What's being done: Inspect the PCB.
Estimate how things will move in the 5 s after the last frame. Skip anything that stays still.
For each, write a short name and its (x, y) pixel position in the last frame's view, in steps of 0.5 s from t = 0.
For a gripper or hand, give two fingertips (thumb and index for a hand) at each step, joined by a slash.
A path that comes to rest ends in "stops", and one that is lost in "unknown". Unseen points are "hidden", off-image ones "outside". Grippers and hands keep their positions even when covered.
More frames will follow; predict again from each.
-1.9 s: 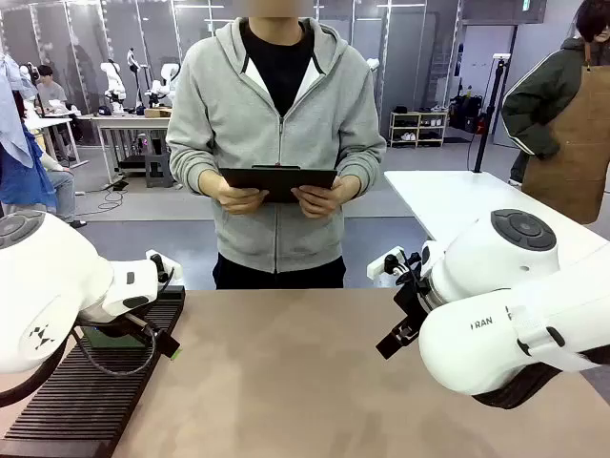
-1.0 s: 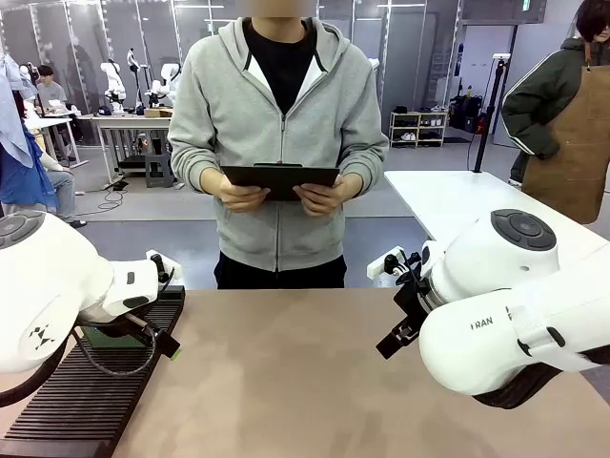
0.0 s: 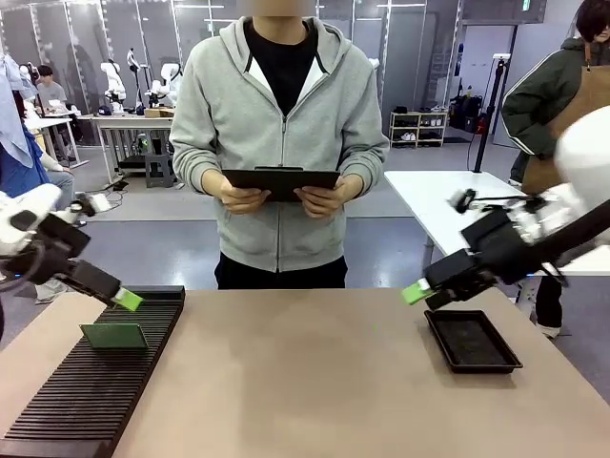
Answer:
robot's left gripper: (140, 307)/(121, 300) (45, 306)/(46, 316) outside outside outside outside outside outside outside (4, 317)/(1, 307) (52, 331)/(62, 294)
robot's right gripper: (424, 307)/(400, 301) (500, 309)/(505, 271) (562, 326)/(579, 281) stops

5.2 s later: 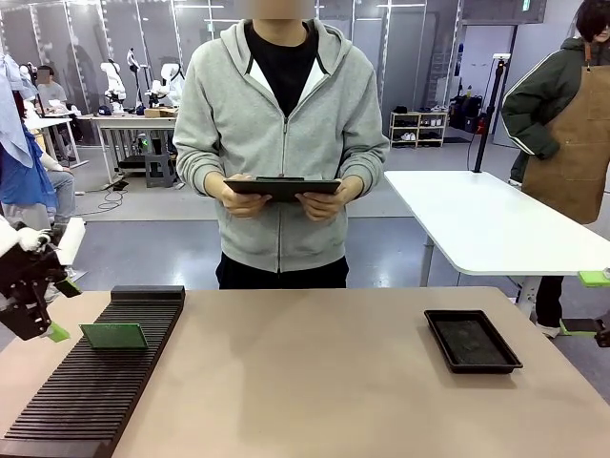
green circuit board: (113, 336) (113, 336) (113, 336) (113, 336) (113, 336) (113, 336) (113, 336) (114, 335) (102, 320) (101, 309) (113, 305)
hand on the left: (250, 177)/(262, 196) (251, 178)/(262, 195) (250, 182)/(263, 199) (249, 182)/(263, 199) (252, 178)/(265, 197) (255, 177)/(266, 196) (255, 177)/(267, 196) (254, 184)/(266, 199) (254, 187)/(266, 201) stops
robot's left gripper: (63, 337)/(77, 296) (67, 336)/(81, 295) (62, 334)/(80, 294) (77, 331)/(94, 294) (93, 343)/(107, 307) (89, 352)/(103, 318) (96, 339)/(98, 334) (93, 337)/(95, 332) (86, 332)/(87, 331) (63, 304)/(63, 303) (78, 309)/(78, 308)

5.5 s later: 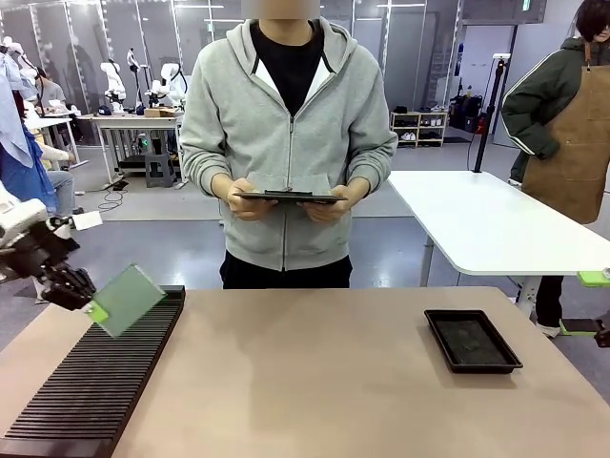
green circuit board: (125, 301) (153, 281) (181, 262) (190, 258) (187, 262) stops
black clipboard: (291, 198) (294, 200) (298, 202) (302, 203) (308, 202) (301, 203) (301, 202) (303, 202) (306, 204) (308, 209) (308, 211)
hand on the left: (255, 190)/(268, 203) (260, 193)/(269, 206) (264, 197)/(270, 208) (270, 199)/(275, 209) (277, 199)/(283, 209) (271, 199)/(277, 210) (270, 198)/(276, 208) (272, 197)/(278, 209) (264, 198)/(273, 211) (223, 212)/(236, 228) (197, 230)/(202, 247)
hand on the right: (331, 192)/(306, 204) (329, 194)/(312, 207) (327, 197)/(317, 210) (329, 198)/(322, 211) (334, 198)/(326, 210) (329, 197)/(324, 212) (327, 197)/(322, 211) (329, 197)/(323, 210) (332, 198)/(325, 211) (330, 200)/(325, 215) (328, 201)/(324, 217)
robot's left gripper: (100, 317)/(100, 317) (152, 308)/(152, 308) (178, 272)/(178, 273) (190, 279)/(190, 280) (183, 278)/(183, 279) stops

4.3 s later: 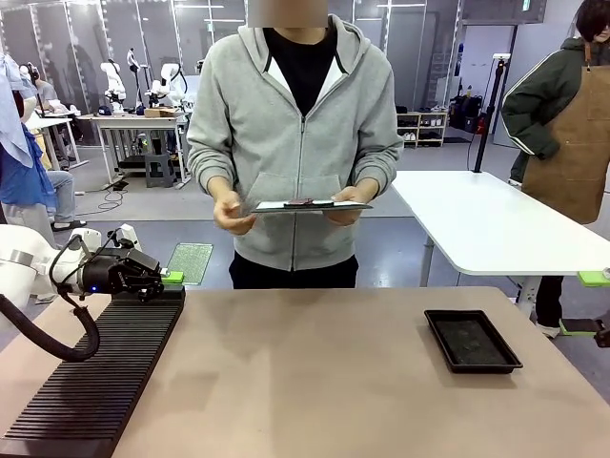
green circuit board: (189, 263) (189, 263) (189, 263) (189, 263) (189, 263) (191, 259) (195, 252) (234, 207) (272, 163) (298, 133) (300, 132)
black clipboard: (309, 206) (307, 213) (309, 208) (318, 199) (319, 198) (313, 204) (306, 209) (304, 206) (303, 202) stops
hand on the left: (237, 204)/(255, 218) (201, 224)/(206, 244) (191, 239)/(195, 252) (191, 247)/(199, 255) (191, 251)/(201, 256) (193, 247)/(203, 252) (197, 239)/(205, 245) (227, 198)/(230, 209) (257, 157)/(255, 172) (279, 129)/(273, 148) (280, 128)/(274, 147)
robot's left gripper: (184, 279)/(184, 280) (184, 279)/(184, 280) (184, 279)/(184, 280) (184, 279)/(184, 280) (184, 279)/(184, 280) (179, 270)/(184, 289) (177, 268)/(183, 290) (172, 263)/(181, 292) (172, 263)/(181, 292) (172, 263)/(181, 292) (157, 262)/(166, 293)

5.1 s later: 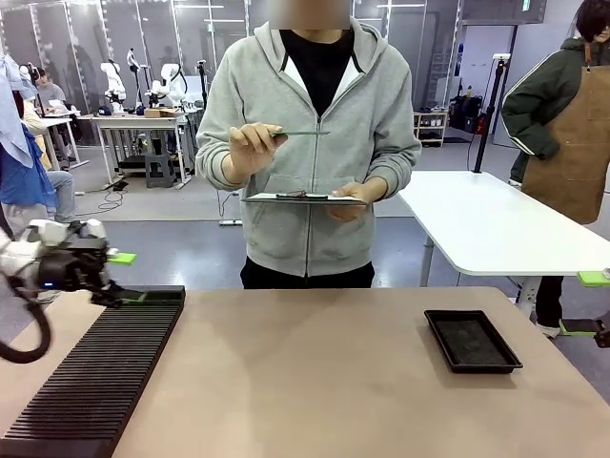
green circuit board: (300, 133) (307, 135) (303, 126) (301, 147) (300, 152) (301, 157) (317, 156) (334, 156) (331, 171) (327, 187) (340, 192)
black clipboard: (303, 198) (309, 199) (310, 200) (309, 200) (309, 199) (310, 199) (314, 203) (319, 208) (319, 209) (318, 211) (326, 214)
hand on the left: (280, 129)/(274, 147) (283, 136)/(290, 141) (283, 129)/(289, 139) (280, 140)/(284, 153) (280, 146)/(283, 159) (280, 151)/(285, 163) (299, 149)/(301, 162) (325, 148)/(322, 163) (325, 161)/(321, 179) (326, 174)/(320, 196) (339, 179)/(332, 202)
hand on the right: (334, 192)/(328, 208) (336, 194)/(331, 209) (337, 195)/(332, 210) (337, 195)/(331, 210) (336, 194)/(330, 209) (336, 194)/(331, 209) (340, 196)/(336, 213) (344, 199)/(340, 218) (343, 201)/(336, 219) (342, 203)/(333, 220) (349, 206)/(340, 222)
robot's left gripper: (142, 263)/(151, 294) (61, 277)/(79, 316) (28, 293)/(51, 333) stops

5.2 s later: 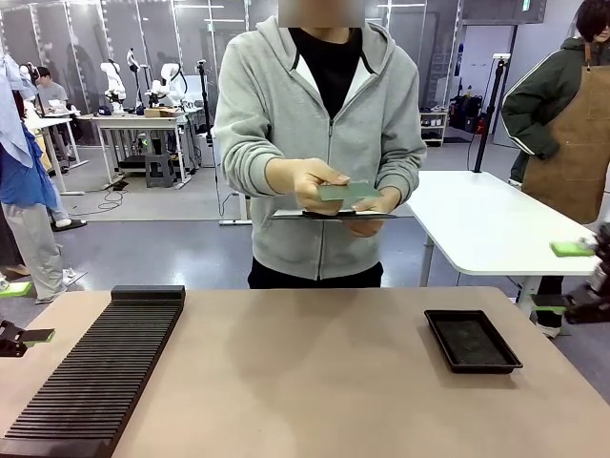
green circuit board: (349, 191) (355, 192) (359, 192) (359, 190) stops
black clipboard: (332, 215) (339, 215) (344, 214) stops
hand on the right: (354, 207)/(345, 222) (360, 206)/(353, 224) (363, 206)/(357, 224) (364, 205)/(357, 223) stops
robot's right gripper: (538, 305)/(557, 256) (470, 258)/(481, 195) (409, 235)/(412, 168) (381, 237)/(379, 171) (363, 225)/(362, 173) (358, 204)/(357, 185) (359, 193)/(359, 190) stops

